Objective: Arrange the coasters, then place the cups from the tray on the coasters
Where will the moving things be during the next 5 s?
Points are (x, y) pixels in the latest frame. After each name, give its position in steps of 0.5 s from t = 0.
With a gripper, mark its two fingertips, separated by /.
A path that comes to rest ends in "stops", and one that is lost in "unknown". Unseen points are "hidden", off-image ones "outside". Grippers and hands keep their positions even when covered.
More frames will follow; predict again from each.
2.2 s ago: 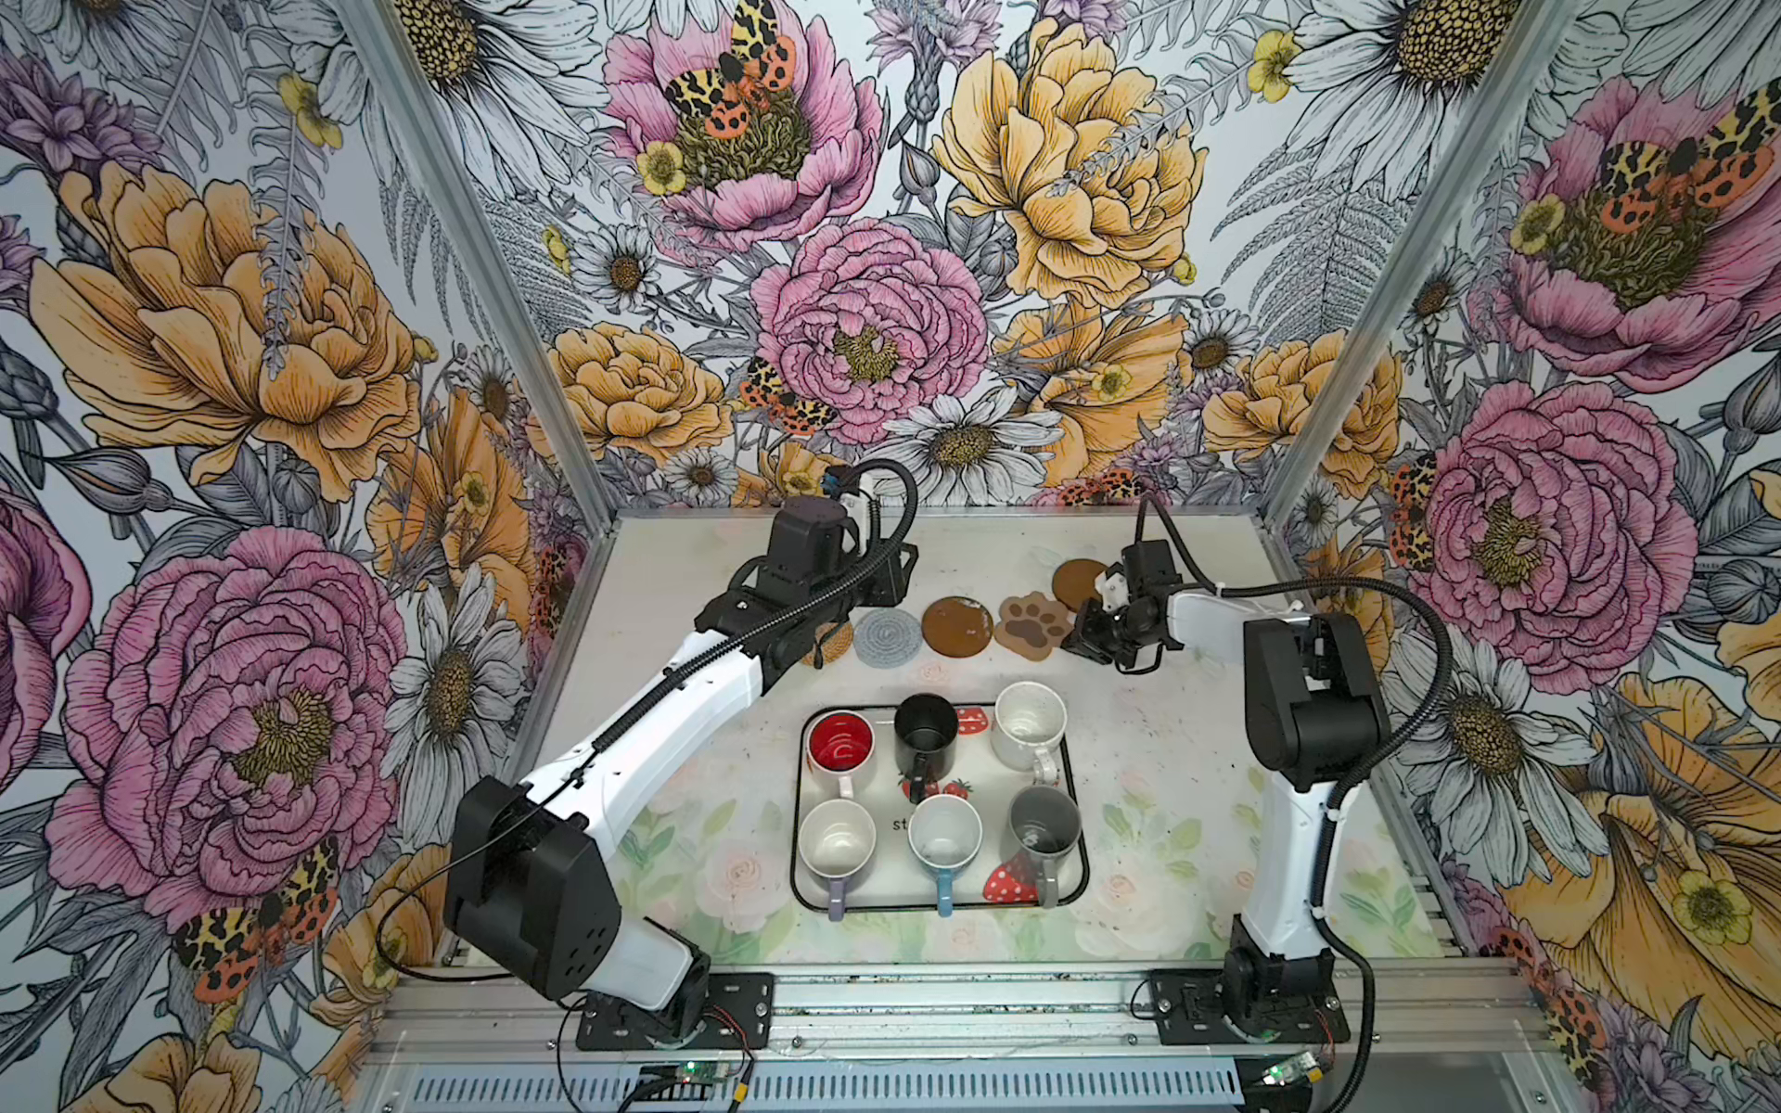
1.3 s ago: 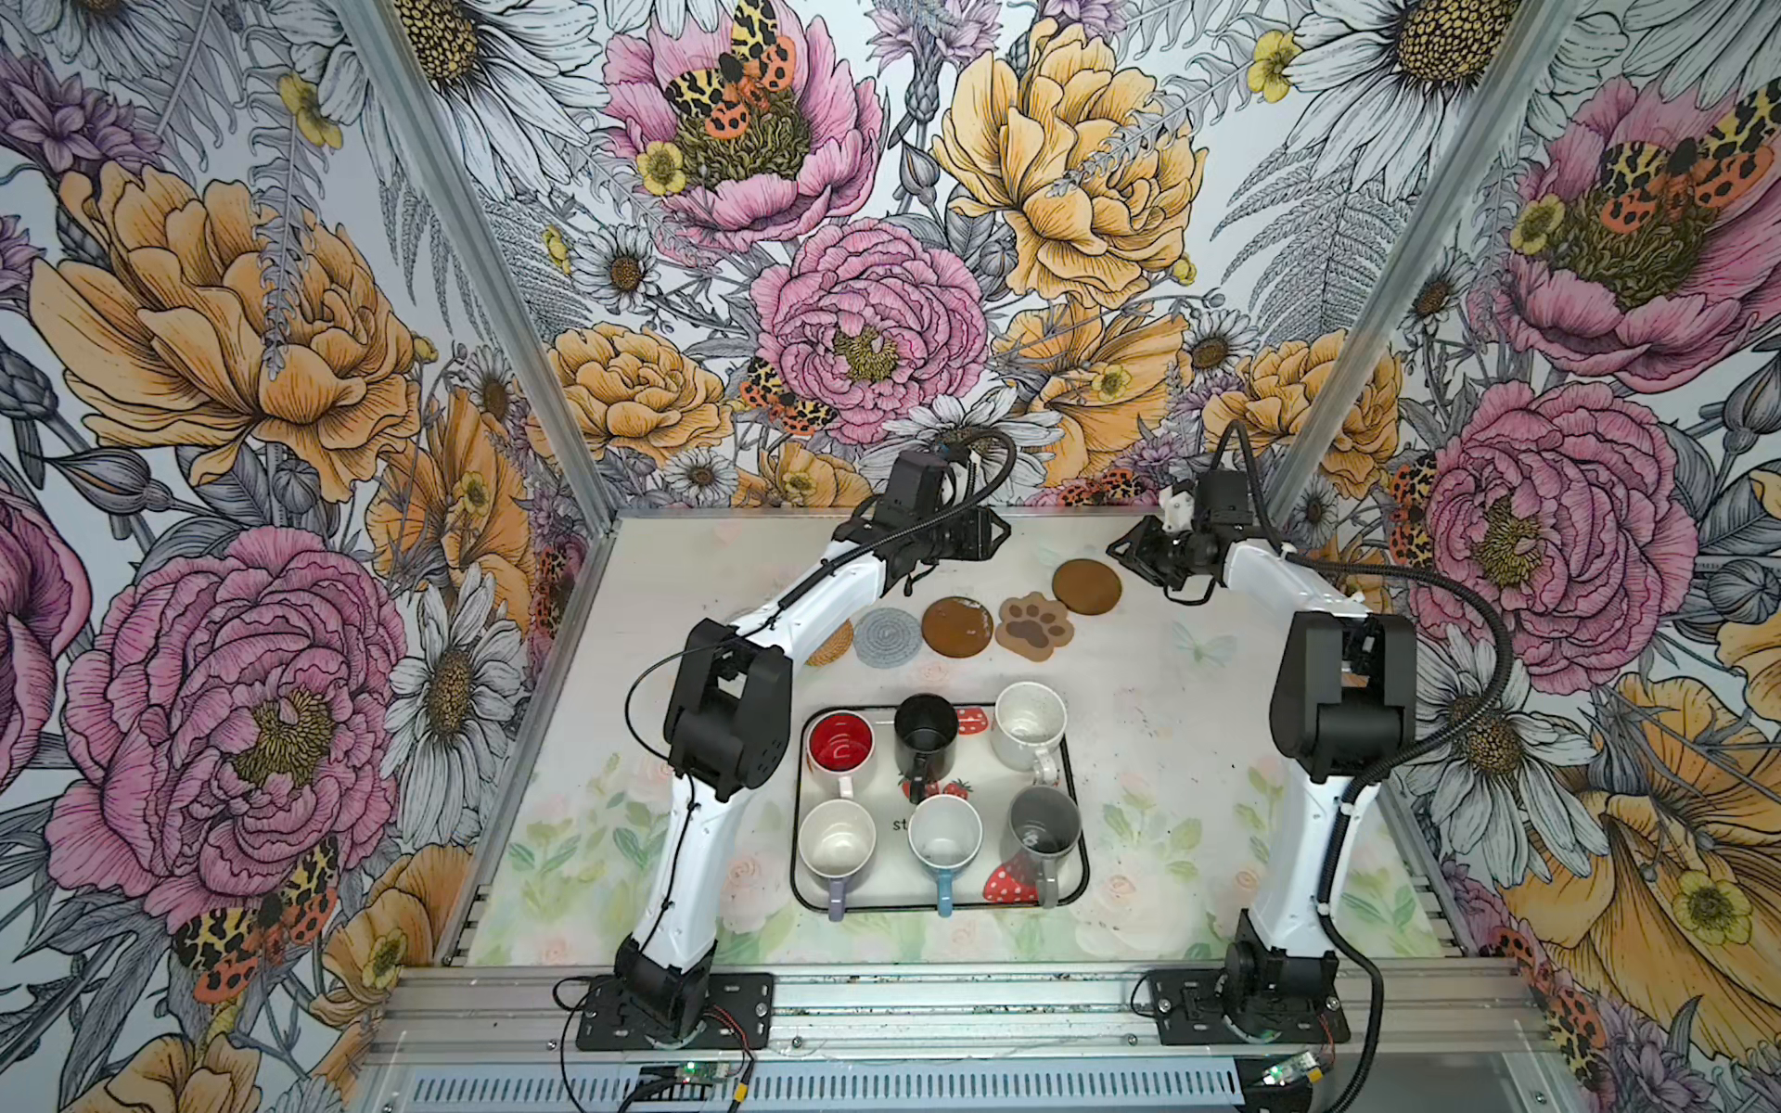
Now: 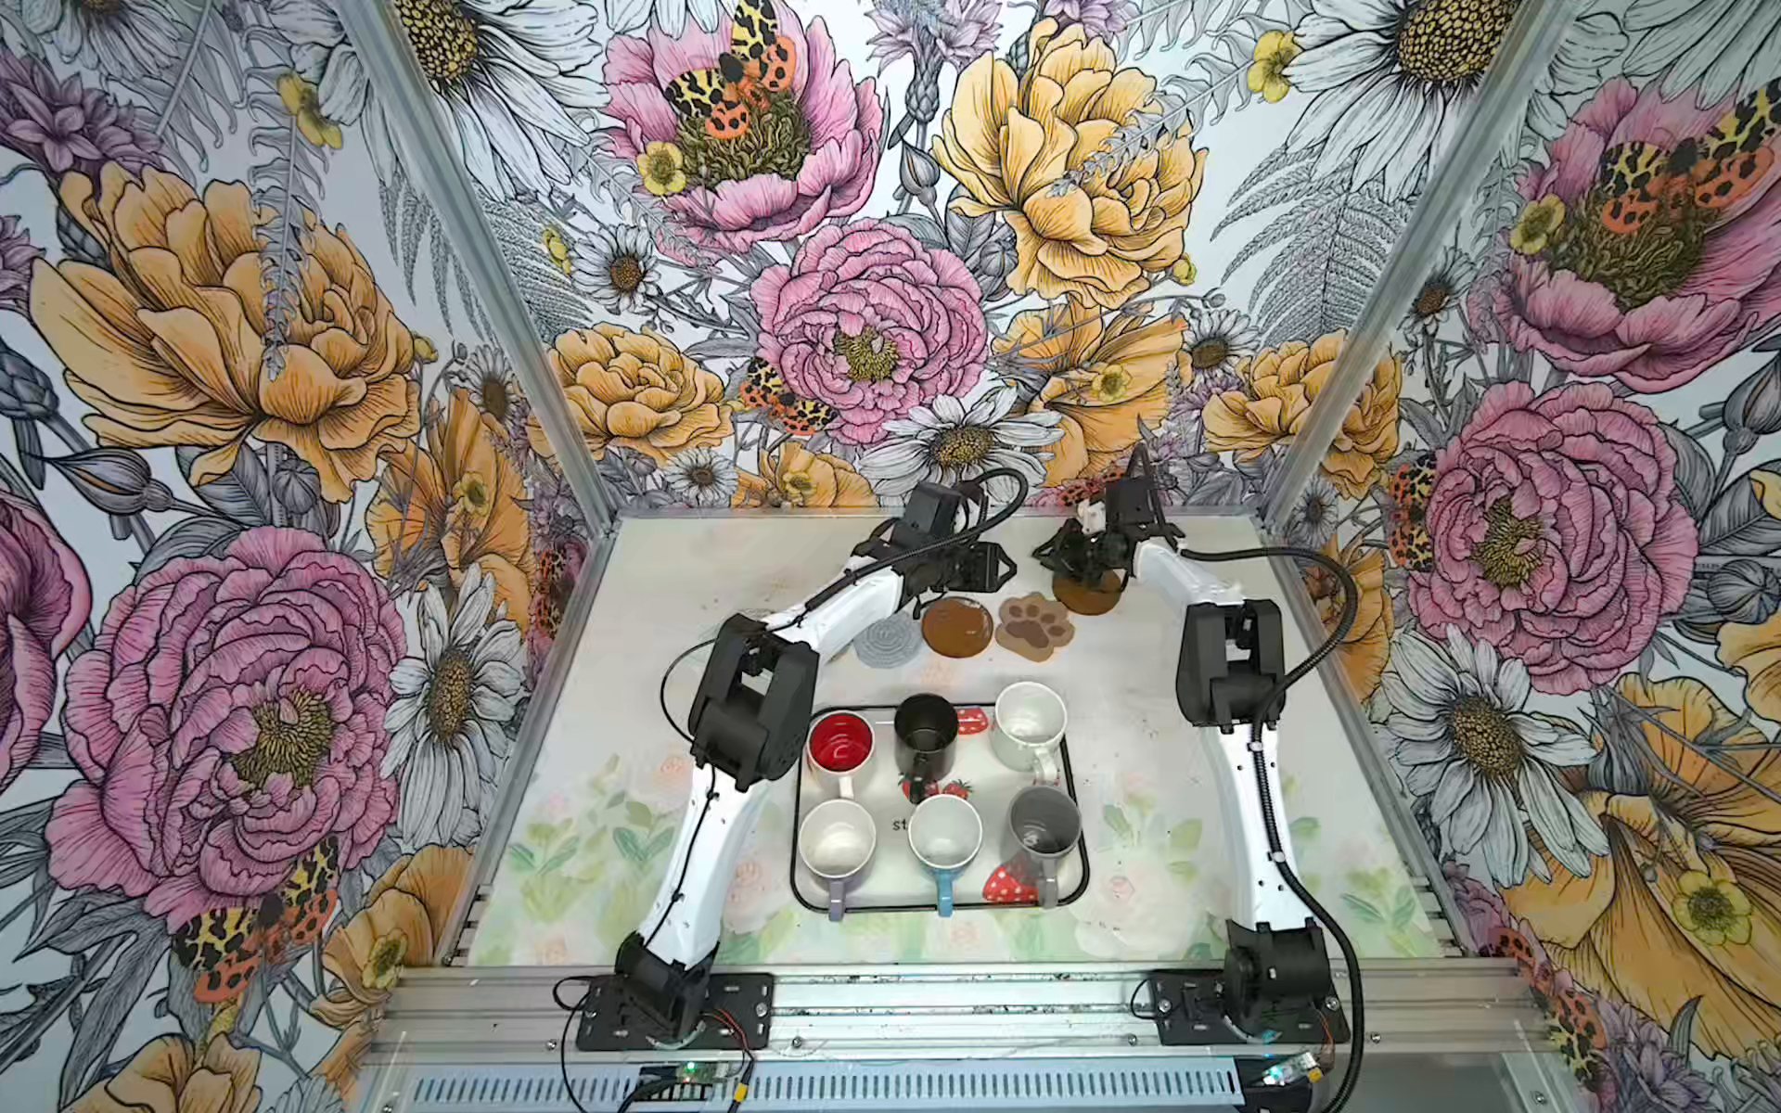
plain brown round coaster: (1088, 584) (1109, 592) (1127, 598) (1127, 598) (1127, 601) (1127, 615) (1123, 629) (1121, 634) (1120, 634) (1116, 634) (1105, 629)
robot's left gripper: (993, 568)/(1016, 569) (991, 565)/(1013, 566) (988, 566)/(1011, 567) (992, 566)/(1015, 568) (993, 566)/(1016, 569) (993, 569)/(1016, 571) (990, 568)/(1014, 571) (972, 548)/(997, 553) (949, 554)/(976, 559) stops
robot's right gripper: (1037, 553)/(1046, 561) (1062, 569)/(1071, 577) (1074, 583)/(1083, 592) (1093, 526)/(1100, 534) (1109, 546)/(1115, 555) (1122, 568)/(1130, 577) (1128, 592)/(1138, 602) (1152, 598)/(1171, 612) (1149, 646)/(1168, 659) (1137, 648)/(1150, 657) (1125, 642)/(1138, 651)

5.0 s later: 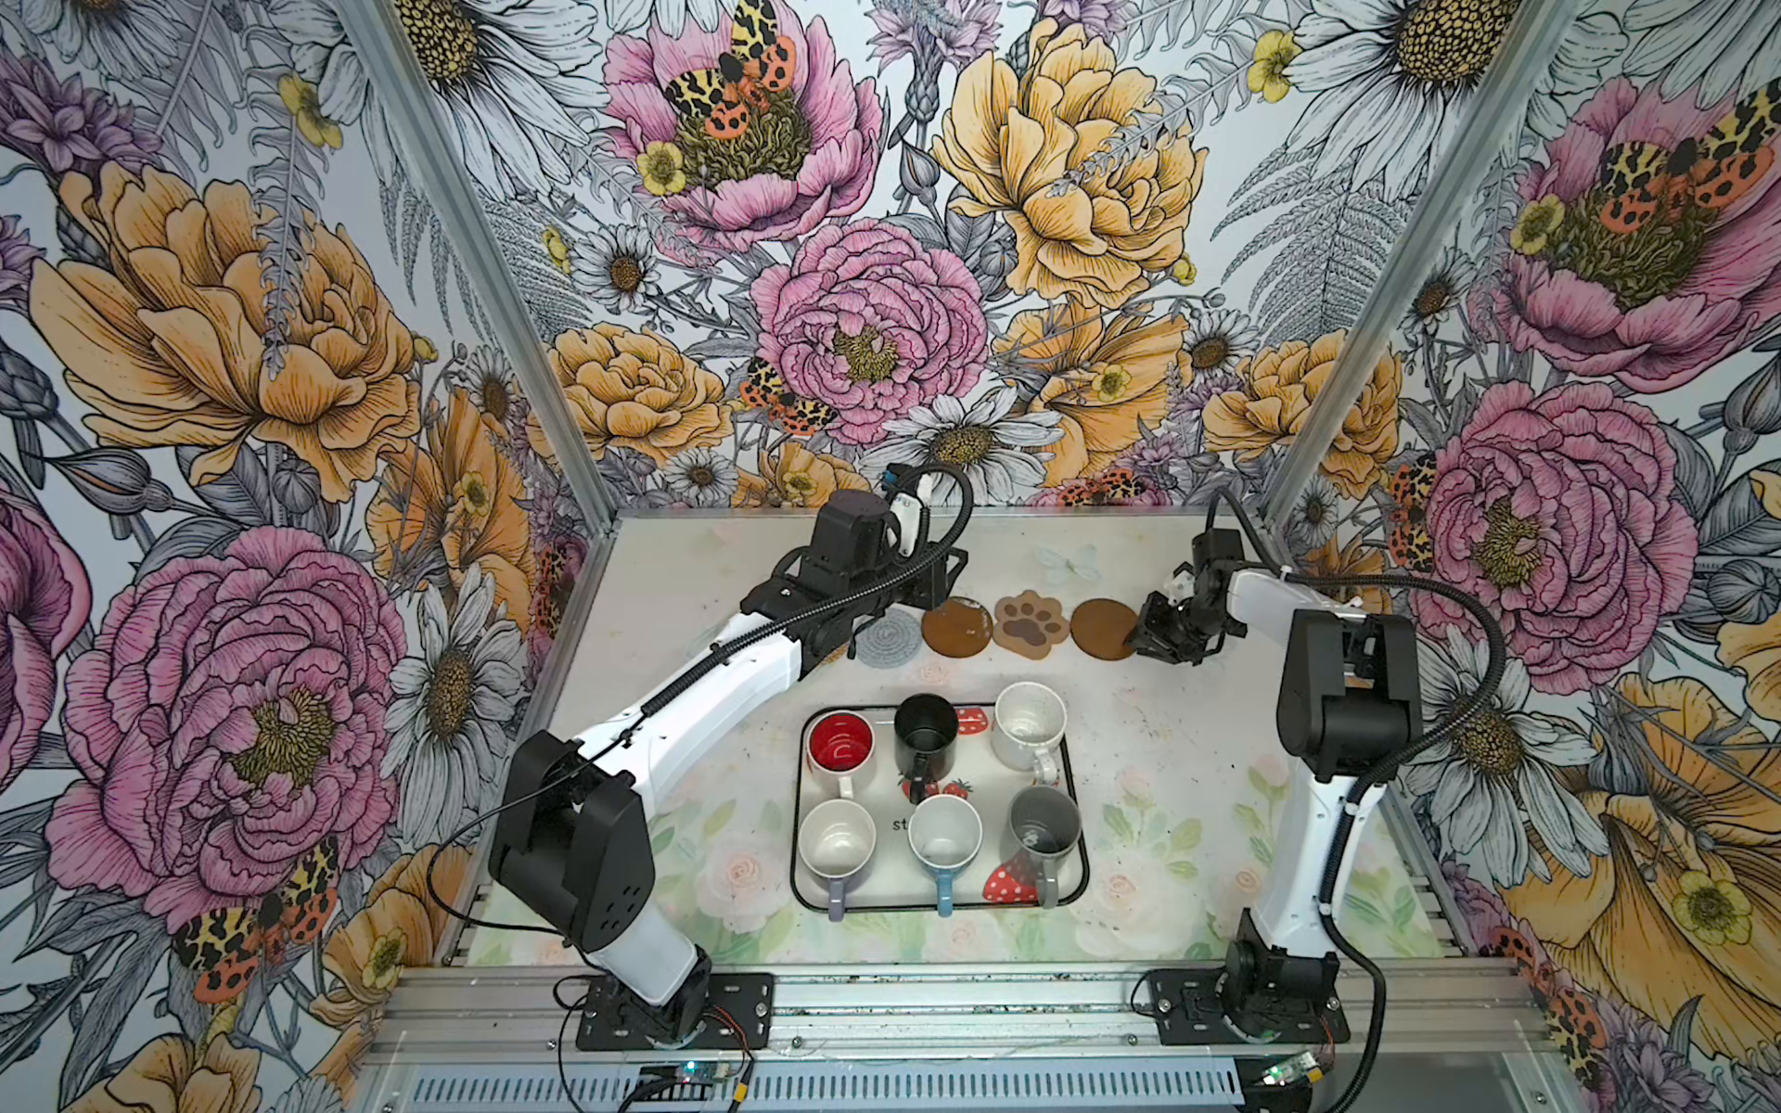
robot's left gripper: (938, 552)/(966, 558) (928, 548)/(957, 553) (916, 546)/(945, 551) (902, 546)/(932, 551) (899, 541)/(930, 548) (896, 540)/(927, 546) (895, 545)/(926, 552) (892, 547)/(924, 554) (892, 559)/(923, 565) stops
robot's right gripper: (1125, 642)/(1138, 651) (1126, 637)/(1141, 647) (1091, 544)/(1096, 546) (1023, 565)/(1025, 567) (1015, 563)/(1017, 565) (1017, 581)/(1019, 583) (1022, 586)/(1025, 588) (1026, 570)/(1030, 572) (987, 538)/(991, 541) (956, 576)/(961, 579) (950, 581)/(954, 585)

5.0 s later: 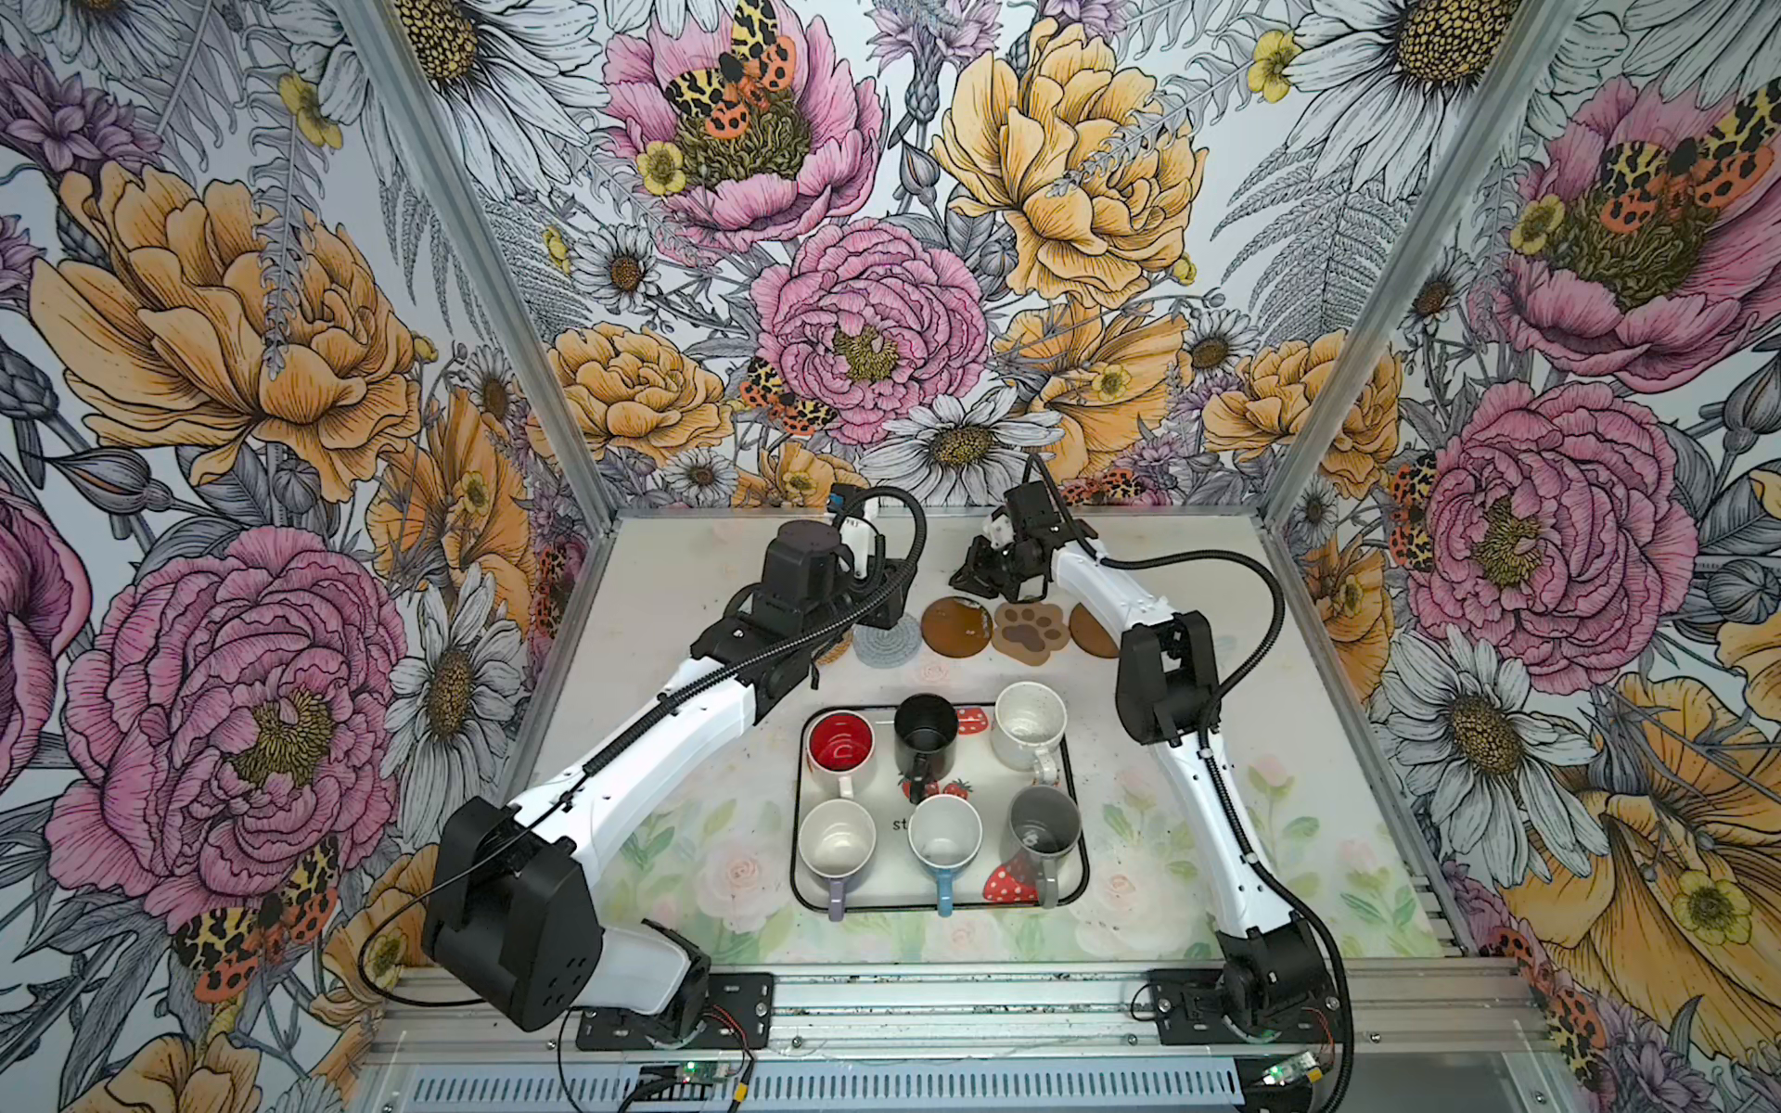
robot's left gripper: (883, 562)/(915, 567) (881, 564)/(912, 569) (875, 562)/(906, 566) (780, 553)/(806, 550) (740, 594)/(748, 592) (750, 619)/(752, 618) (743, 631)/(745, 630) stops
robot's right gripper: (950, 581)/(954, 585) (949, 591)/(953, 594) (951, 595)/(955, 598) (953, 561)/(959, 565) (978, 532)/(984, 536) (1004, 546)/(1011, 548) (1008, 555)/(1015, 557) stops

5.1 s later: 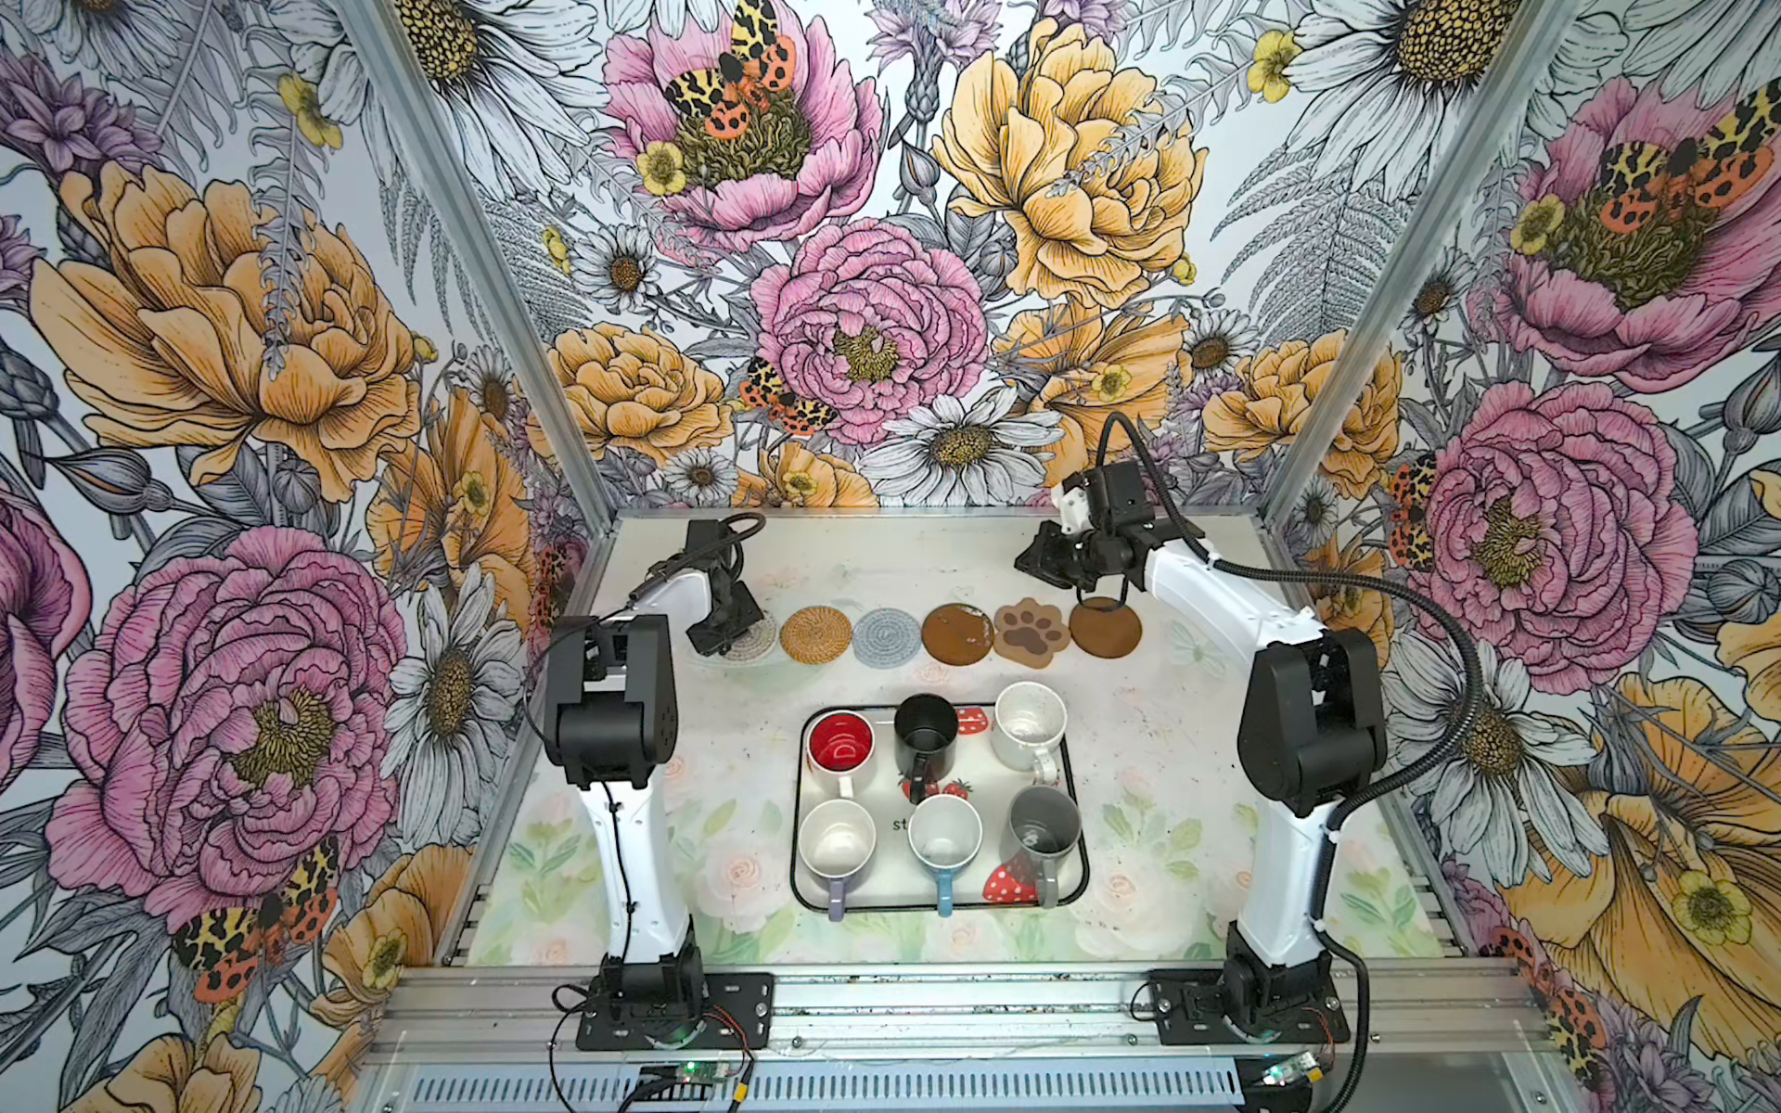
robot's left gripper: (739, 633)/(739, 633) (740, 633)/(742, 632) (742, 607)/(746, 605) (780, 549)/(789, 546) (807, 562)/(841, 559) (810, 611)/(847, 612) (804, 619)/(841, 620) (793, 632)/(831, 633) stops
robot's right gripper: (1016, 562)/(1021, 565) (1015, 563)/(1022, 566) (1018, 548)/(1028, 553) (1050, 547)/(1067, 553) (1088, 611)/(1111, 614) (1057, 755)/(1082, 748) (1018, 873)/(1051, 852) (1043, 883)/(1084, 865) (1035, 881)/(1076, 867) stops

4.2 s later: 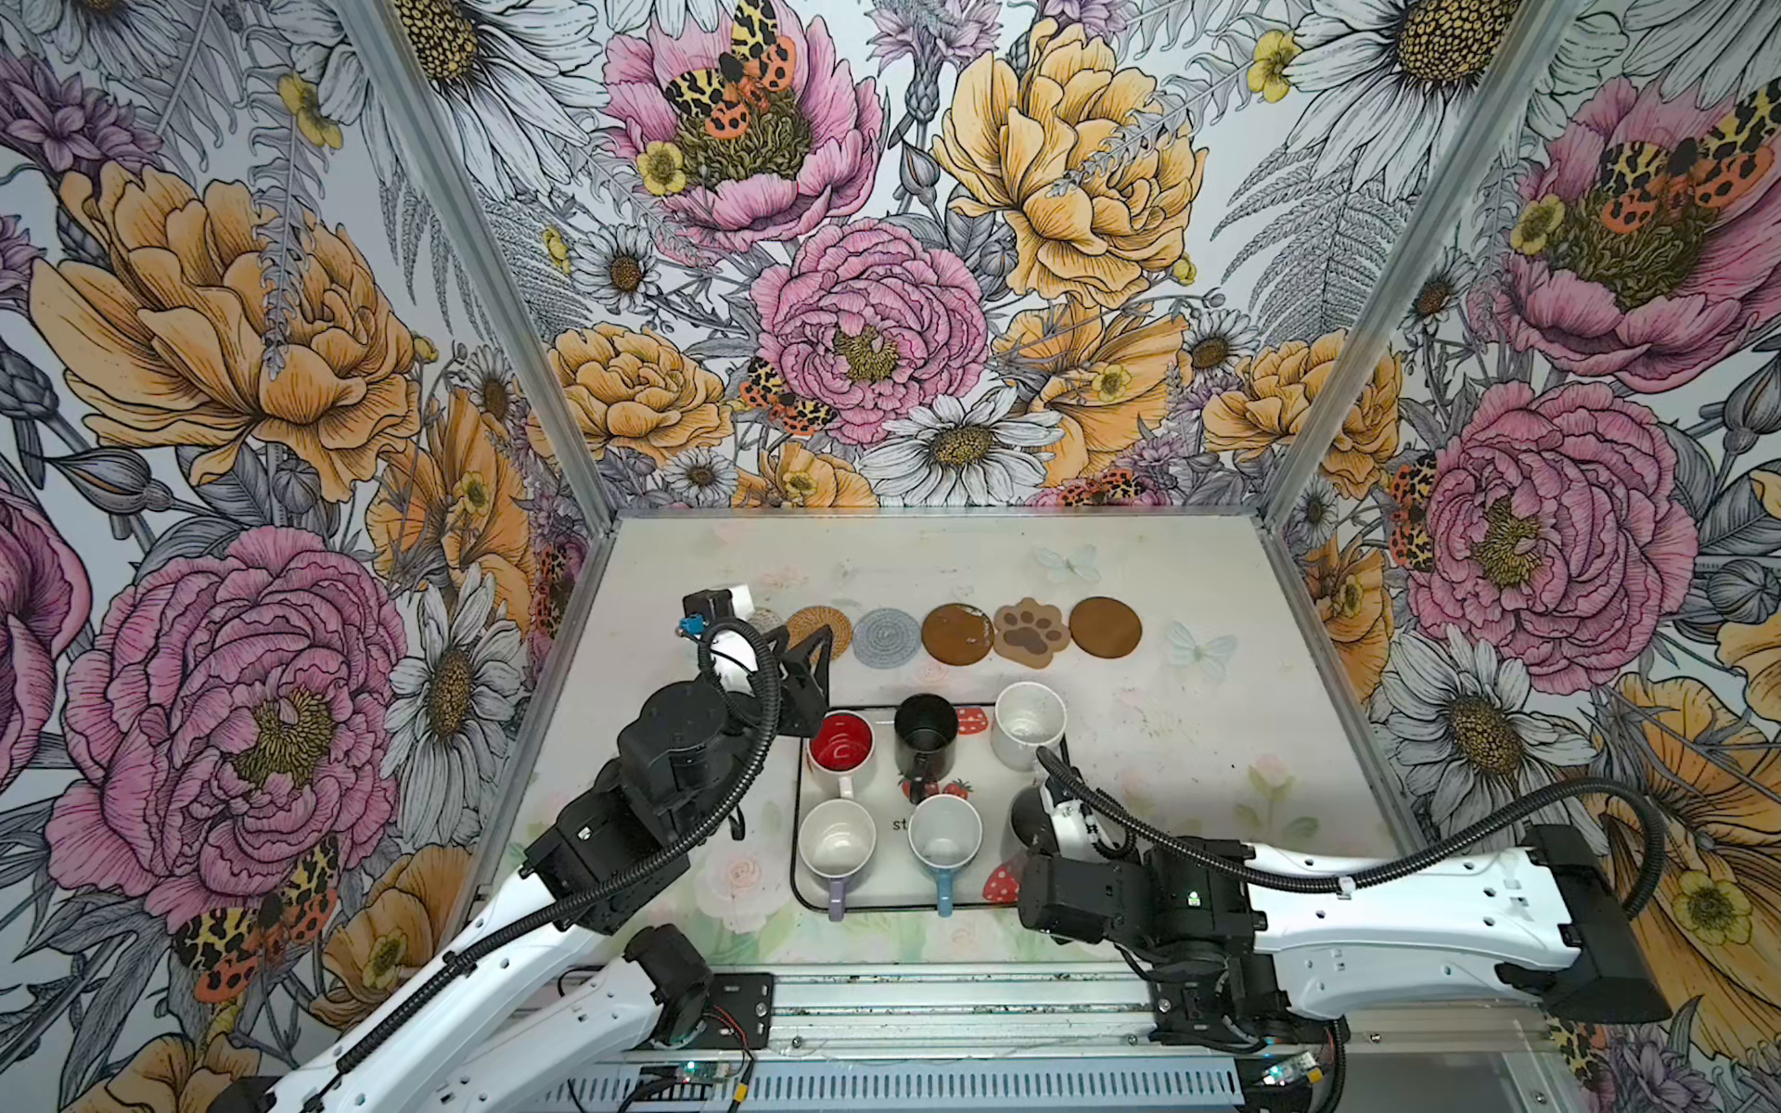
grey mug: (1041, 832) (1041, 832) (1041, 832) (1041, 832) (1038, 829) (1036, 827) (1041, 821) (1060, 815) (1090, 799) (1114, 769) (1132, 729)
robot's right gripper: (1036, 880)/(1075, 869) (1034, 878)/(1069, 869) (1033, 877)/(1065, 870) (1032, 880)/(1060, 874) (1036, 880)/(1046, 877) (1038, 880)/(1048, 877) (1047, 879)/(1057, 876) (1066, 875)/(1077, 872) (1097, 854)/(1108, 852) (1118, 826)/(1129, 824) (1139, 780)/(1150, 779)

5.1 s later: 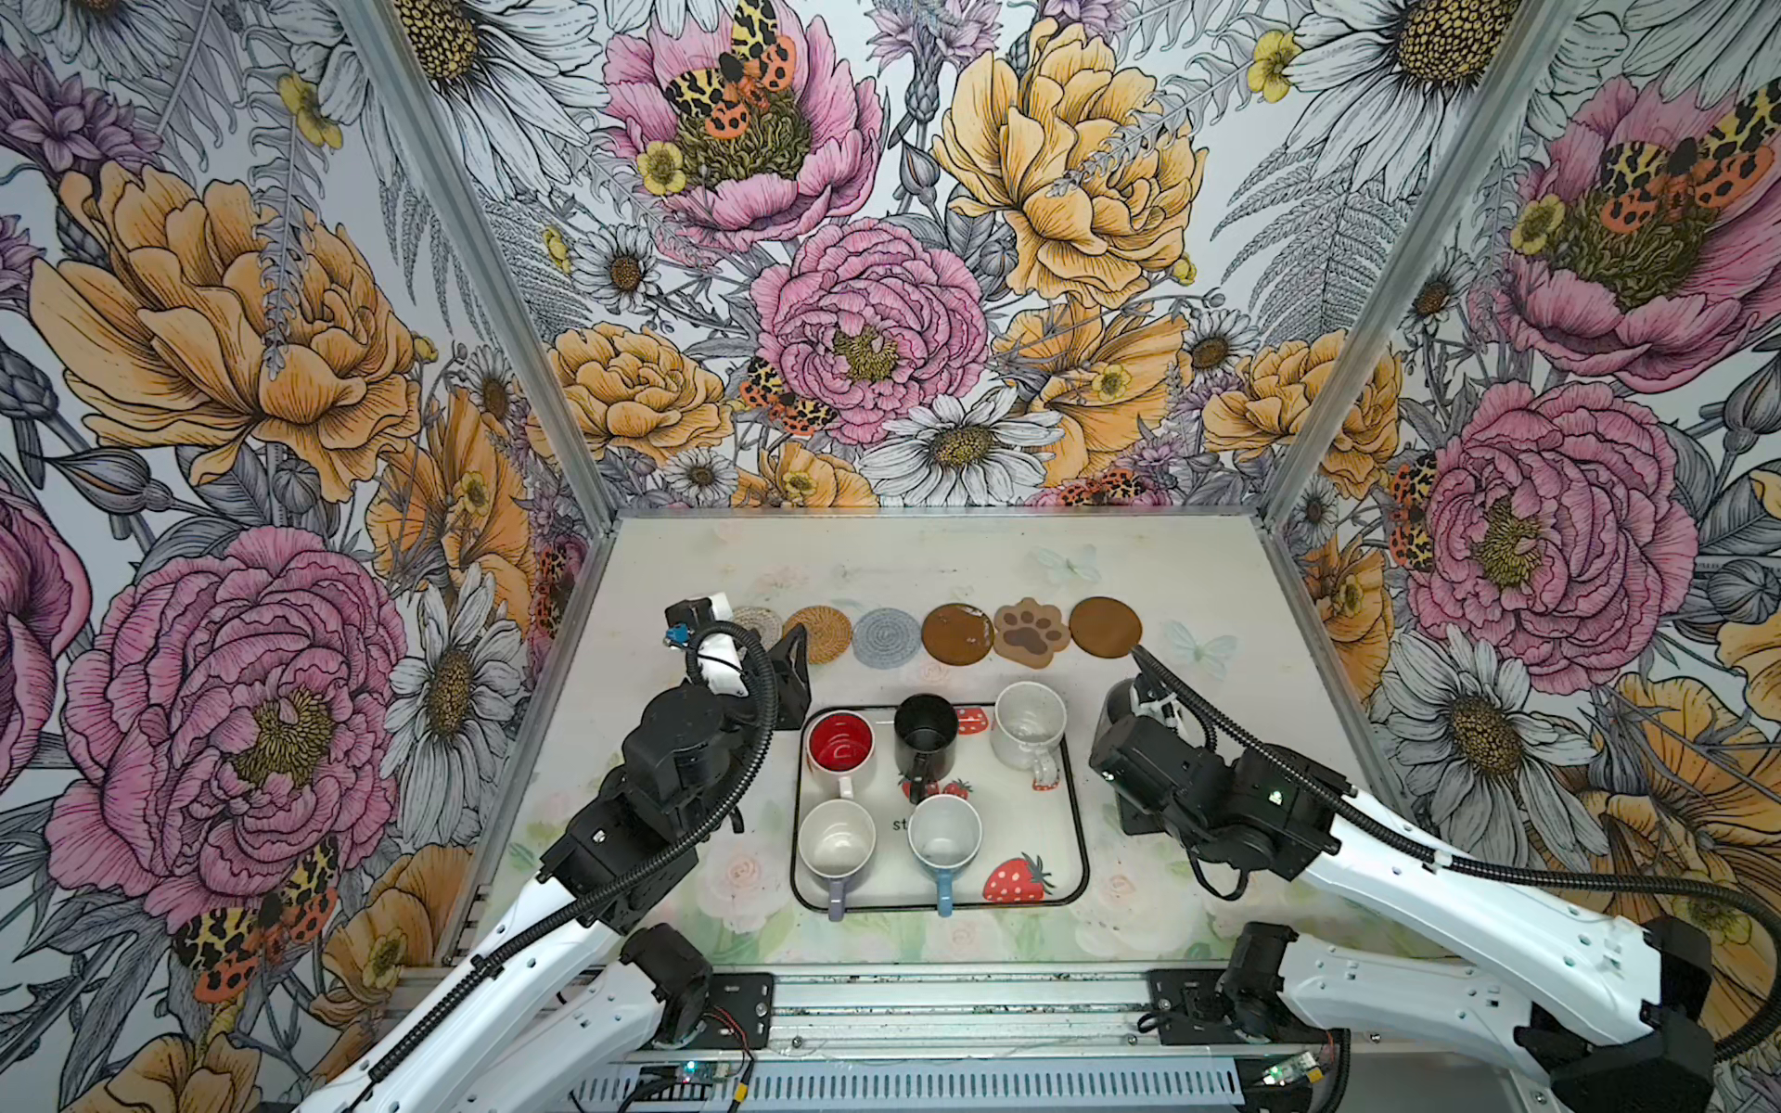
grey mug: (1135, 721) (1137, 682) (1139, 641) (1140, 610) (1124, 598) stops
robot's right gripper: (1139, 772)/(1151, 771) (1135, 731)/(1145, 730) (1137, 681)/(1147, 681) (1142, 633)/(1151, 634) (1123, 621)/(1131, 621) stops

